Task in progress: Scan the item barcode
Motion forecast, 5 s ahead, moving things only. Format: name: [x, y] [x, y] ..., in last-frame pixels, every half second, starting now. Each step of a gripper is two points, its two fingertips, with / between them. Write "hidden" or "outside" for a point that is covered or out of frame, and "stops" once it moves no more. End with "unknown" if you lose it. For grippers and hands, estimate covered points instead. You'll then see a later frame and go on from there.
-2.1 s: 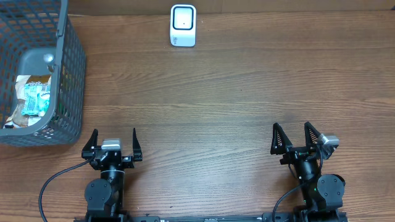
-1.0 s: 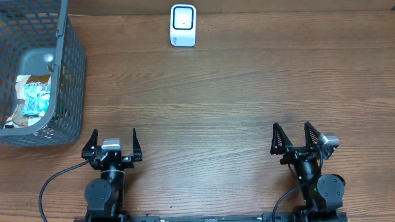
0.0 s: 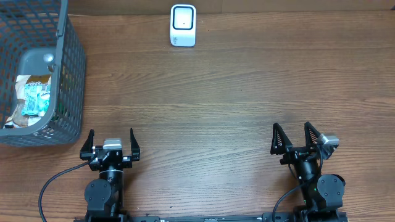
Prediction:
robot's left gripper: [95, 131]/[130, 130] [95, 128]/[131, 128] [72, 118]/[119, 122] [91, 69]/[134, 75] [102, 68]/[141, 71] [101, 64]/[139, 65] [94, 62]/[134, 61] [94, 62]/[134, 60] [94, 62]/[134, 60] [94, 61]/[133, 58] [97, 62]/[135, 57]

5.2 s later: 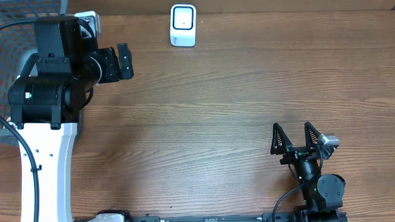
yellow bottle with silver cap: hidden [59, 68] [59, 68] [59, 68] [59, 68] [59, 68] [55, 66] [37, 43] [36, 25] [117, 42] [186, 63]
robot's left gripper: [89, 61]/[128, 55] [13, 31]/[57, 15] outside/[34, 28] [16, 62]/[48, 55] [42, 68]/[65, 66] [49, 68]/[64, 66] [50, 64]/[60, 62] [7, 36]/[21, 32] [12, 23]/[28, 18] [113, 32]/[126, 32] [182, 48]/[193, 50]

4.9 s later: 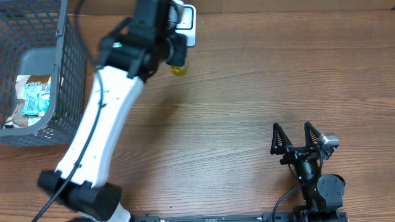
yellow bottle with silver cap: [178, 60] [218, 75] [226, 88] [225, 92] [222, 95] stops
robot's left gripper: [172, 46]/[183, 48] [217, 60]/[227, 63] [222, 79]/[231, 79] [219, 82]/[230, 82] [215, 86]/[228, 86] [208, 87]/[234, 88] [208, 87]/[237, 89] [170, 39]/[206, 35] [67, 52]/[102, 31] [32, 75]/[61, 46] [8, 95]/[34, 62]

